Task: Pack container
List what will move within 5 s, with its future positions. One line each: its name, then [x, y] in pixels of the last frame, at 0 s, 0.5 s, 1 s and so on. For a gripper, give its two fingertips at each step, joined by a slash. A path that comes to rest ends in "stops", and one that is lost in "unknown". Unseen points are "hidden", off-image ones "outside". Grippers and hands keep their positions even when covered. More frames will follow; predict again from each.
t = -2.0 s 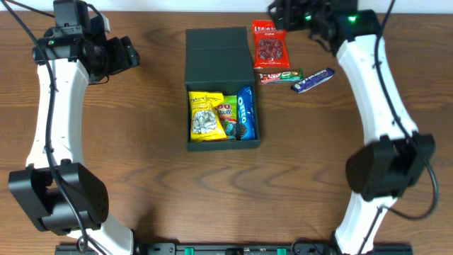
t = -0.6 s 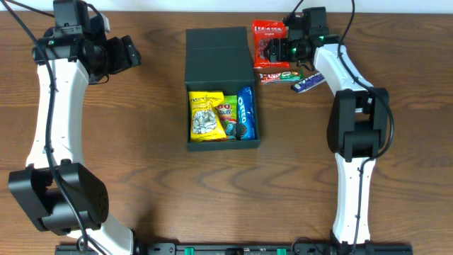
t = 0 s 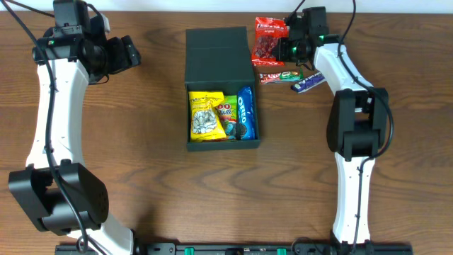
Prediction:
red candy bag: [270, 42] [278, 19] [243, 57] [214, 88] [211, 98] [208, 107] [207, 110] stops
right gripper: [273, 50]/[274, 53] [282, 21]/[283, 25] [249, 61]/[251, 65] [221, 95]/[224, 99] [217, 103]/[220, 107] [213, 112]/[216, 116] [212, 115]/[218, 120] [214, 101]/[226, 107] [236, 83]/[250, 88] [280, 72]/[296, 84] [310, 63]/[327, 80]

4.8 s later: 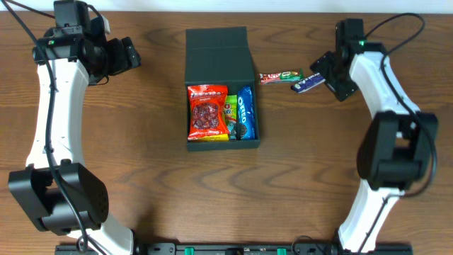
purple chocolate bar: [313, 81] [313, 81] [313, 83] [322, 90] [323, 90] [322, 88] [305, 81] [299, 87] [293, 103] [242, 113] [233, 116]
right gripper: [311, 68]/[328, 85] [308, 55]/[325, 73] [306, 70]/[323, 86] [318, 78]/[330, 89] [321, 80]/[329, 86] [321, 79]/[328, 82] [303, 74]/[310, 75] [295, 81]/[302, 81] [287, 95]/[296, 95] [236, 106]/[245, 106] [234, 97]/[247, 99]

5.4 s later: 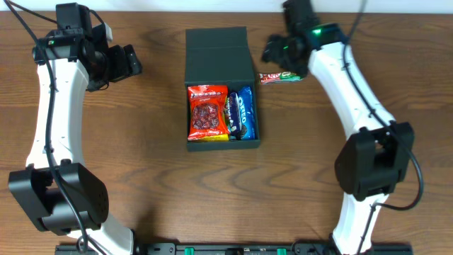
red and green wafer bar: [281, 76] [281, 75] [280, 75] [283, 84] [292, 91] [274, 95] [248, 98] [244, 107] [240, 115] stops
left gripper: [141, 69]/[138, 64] [141, 70]/[139, 64] [142, 70]/[139, 64] [142, 72]/[139, 66] [142, 74]/[139, 68] [142, 73]/[139, 68] [142, 72]/[139, 67] [139, 69]/[137, 63] [137, 65]/[134, 60] [163, 62]/[162, 57] [178, 63]/[177, 59]
right gripper: [263, 59]/[282, 65] [274, 53]/[289, 70] [280, 57]/[293, 76] [284, 75]/[295, 87] [295, 81]/[302, 88] [272, 85]/[278, 87] [241, 88]/[248, 86] [236, 85]/[244, 84] [232, 82]/[241, 82] [271, 56]/[277, 57] [272, 43]/[275, 46]

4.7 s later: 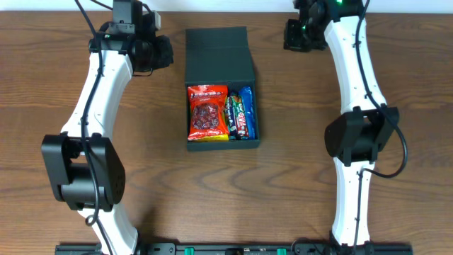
dark box with hinged lid: [222, 90] [222, 90] [222, 90] [222, 90] [222, 89] [224, 79] [229, 73] [230, 72] [225, 109] stops
left gripper: [172, 61]/[171, 56] [179, 65]/[178, 60] [175, 70]/[174, 65] [183, 72]/[181, 67] [187, 71]/[187, 66] [192, 58]/[191, 53] [196, 42]/[195, 38] [196, 34]/[195, 30] [192, 45]/[191, 42] [168, 72]/[167, 68] [172, 109]/[170, 106]
right gripper: [285, 47]/[289, 49] [268, 44]/[270, 48] [262, 62]/[265, 65] [258, 65]/[261, 68] [254, 69]/[257, 72] [259, 65]/[260, 68] [268, 57]/[269, 61] [270, 52]/[271, 55] [265, 56]/[267, 59] [280, 61]/[283, 64] [281, 94]/[284, 96]

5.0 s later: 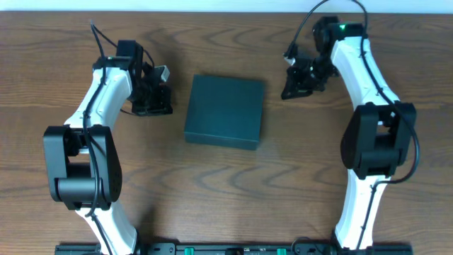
left gripper: [172, 112]/[171, 108] [181, 120]/[180, 116] [184, 120]/[183, 116] [183, 113]/[181, 110] [174, 148]/[172, 144] [176, 187]/[157, 184] [169, 182]/[129, 181] [139, 168]/[100, 175] [148, 159]/[119, 165] [155, 164]/[126, 169] [155, 164]/[127, 169]
right gripper: [281, 96]/[285, 98] [265, 104]/[268, 106] [268, 108]/[271, 110] [326, 91]/[330, 94] [346, 169]/[356, 168] [321, 214]/[349, 201] [311, 218]/[352, 200] stops

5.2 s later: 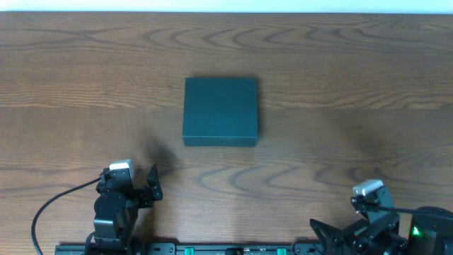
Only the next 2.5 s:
right gripper: [310, 219]/[352, 200] [304, 194]/[340, 187] [296, 180]/[328, 178] [291, 181]/[320, 177] stops

